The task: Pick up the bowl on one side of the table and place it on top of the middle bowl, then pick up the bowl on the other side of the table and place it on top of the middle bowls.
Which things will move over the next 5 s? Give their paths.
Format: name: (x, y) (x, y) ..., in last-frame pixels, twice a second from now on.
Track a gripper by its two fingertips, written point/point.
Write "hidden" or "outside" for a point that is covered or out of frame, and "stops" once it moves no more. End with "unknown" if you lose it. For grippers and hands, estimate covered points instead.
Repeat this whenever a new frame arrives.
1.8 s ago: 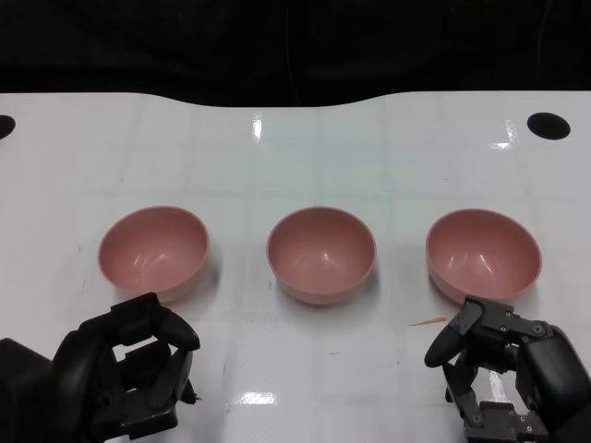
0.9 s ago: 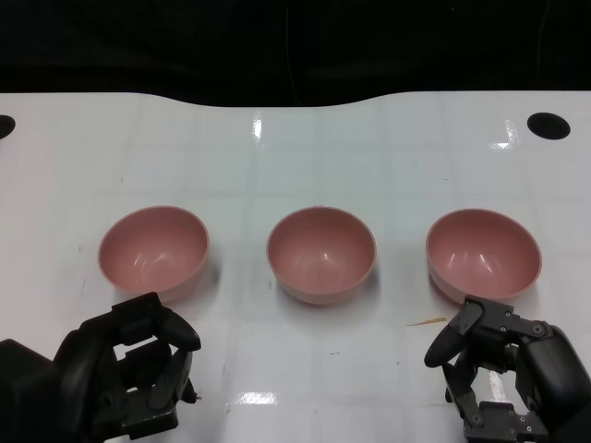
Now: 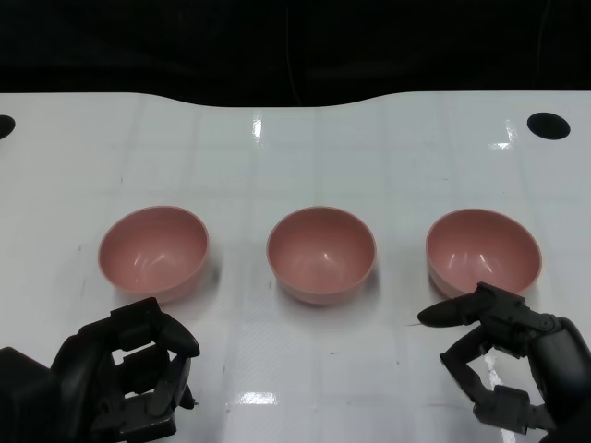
pink bowl: (483, 258) (483, 258) (483, 258) (483, 258) (483, 258) (483, 258) (487, 257) (495, 252) (494, 248) (490, 237) (484, 222)
left gripper: (186, 357)/(198, 353) (192, 360)/(203, 356) (193, 361)/(204, 358) stops
right gripper: (441, 355)/(417, 317) (445, 342)/(430, 273) (461, 333)/(442, 250) (472, 331)/(447, 246) (477, 326)/(450, 246) (473, 326)/(449, 249) (468, 327)/(448, 258) (471, 316)/(452, 261) (472, 304)/(461, 261) (472, 290)/(471, 258) (463, 280)/(466, 250)

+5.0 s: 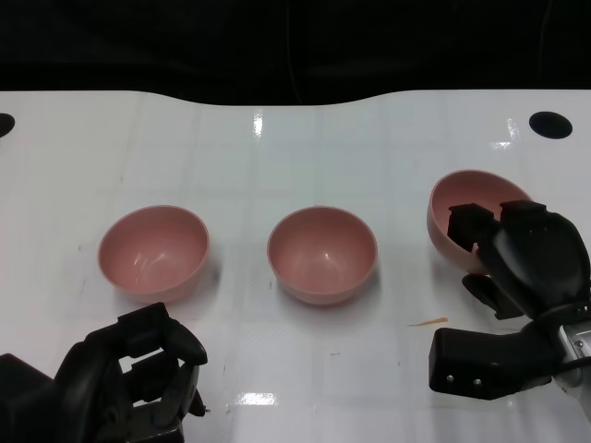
pink bowl: (484, 222) (437, 207) (398, 205) (368, 205) (350, 206) (338, 212) (327, 221) (320, 229) (314, 237) (307, 238) (298, 244)
left gripper: (195, 365)/(206, 361) (196, 364)/(207, 360) (197, 364)/(208, 360) (200, 365)/(212, 361) (203, 365)/(215, 362) (207, 365)/(220, 360) stops
right gripper: (463, 280)/(466, 250) (427, 266)/(433, 226) (397, 265)/(399, 225) (373, 265)/(370, 228) (352, 267)/(349, 235) (339, 274)/(334, 245) (330, 281)/(323, 254) (329, 287)/(309, 254) (329, 293)/(293, 251) (325, 295)/(285, 254) (319, 299)/(279, 258)

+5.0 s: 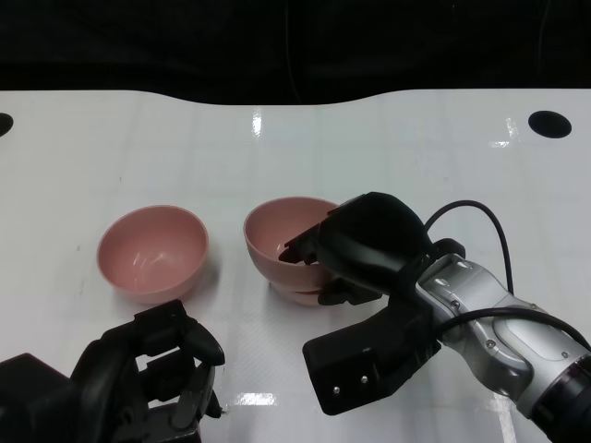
pink bowl: (298, 244) (300, 252) (306, 247) (312, 243) (304, 250) stops
right gripper: (319, 299)/(279, 258) (321, 300)/(280, 249) (326, 299)/(286, 250) (330, 297)/(292, 252) (323, 305)/(282, 251) (316, 311)/(271, 245) (319, 318)/(272, 245) (328, 327)/(282, 251) (334, 330)/(289, 253) (336, 324)/(295, 245) (335, 311)/(304, 227)

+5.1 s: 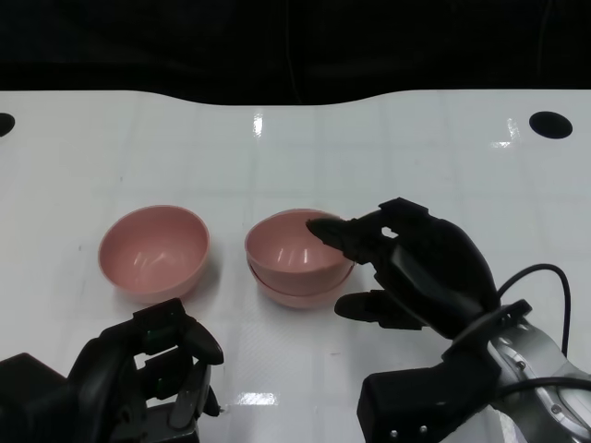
left gripper: (206, 363)/(222, 362) (205, 362)/(221, 360) (202, 360)/(218, 358) (199, 358)/(215, 355) (206, 352)/(215, 330) (188, 331)/(196, 285) (151, 302)/(164, 228) (156, 310)/(175, 227) (155, 320)/(177, 244) (150, 319)/(177, 252) (145, 315)/(176, 257)
right gripper: (334, 308)/(306, 223) (356, 304)/(332, 266) (391, 324)/(369, 318) (440, 341)/(405, 345) (449, 348)/(422, 355) (453, 351)/(432, 359) (452, 347)/(432, 355) stops

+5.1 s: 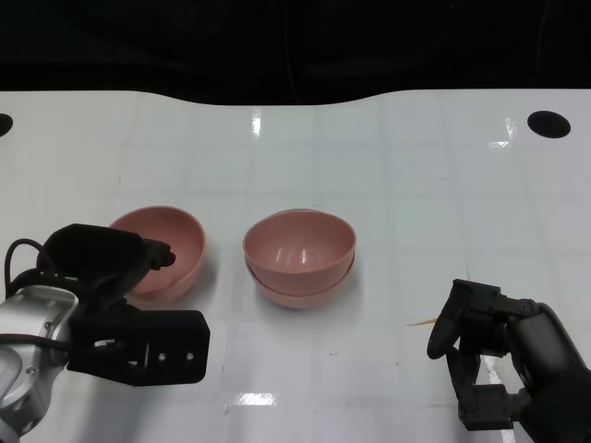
pink bowl: (151, 255) (136, 260) (137, 254) (139, 249) (137, 241) (135, 233) (153, 209) (171, 186) (208, 184) (246, 182) (278, 193)
left gripper: (144, 315)/(175, 258) (143, 316)/(169, 278) (147, 310)/(166, 276) (151, 305)/(162, 274) (151, 297)/(157, 264) (151, 289)/(152, 252) (163, 267)/(165, 227) (175, 246)/(178, 202) (196, 238)/(211, 197) (218, 231)/(243, 192) (247, 236)/(271, 201)
right gripper: (449, 348)/(429, 356) (449, 348)/(429, 356) (448, 348)/(429, 357) (448, 349)/(429, 357) (448, 349)/(428, 357) (448, 349)/(428, 357) (448, 349)/(428, 358) (448, 349)/(428, 358) (444, 352)/(424, 361) (440, 355)/(420, 364) (439, 355)/(418, 364)

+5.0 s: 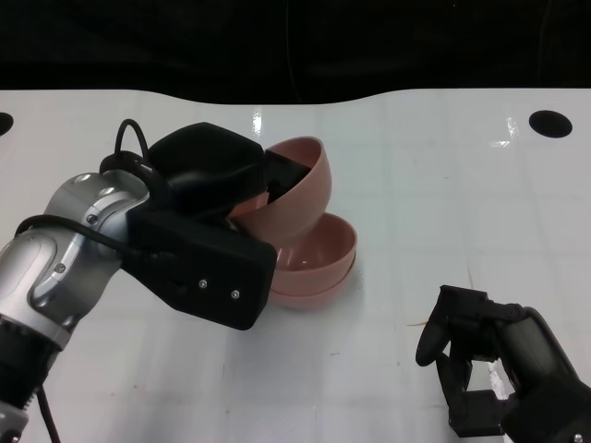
pink bowl: (278, 193) (290, 213) (298, 221) (302, 225) (307, 235) (308, 243) stops
left gripper: (247, 236)/(271, 201) (254, 244)/(284, 221) (260, 247)/(290, 234) (263, 254)/(297, 241) (264, 265)/(307, 246) (261, 278)/(319, 248) (258, 288)/(327, 240) (258, 285)/(329, 215) (260, 268)/(322, 180) (239, 264)/(284, 191) (213, 257)/(248, 214)

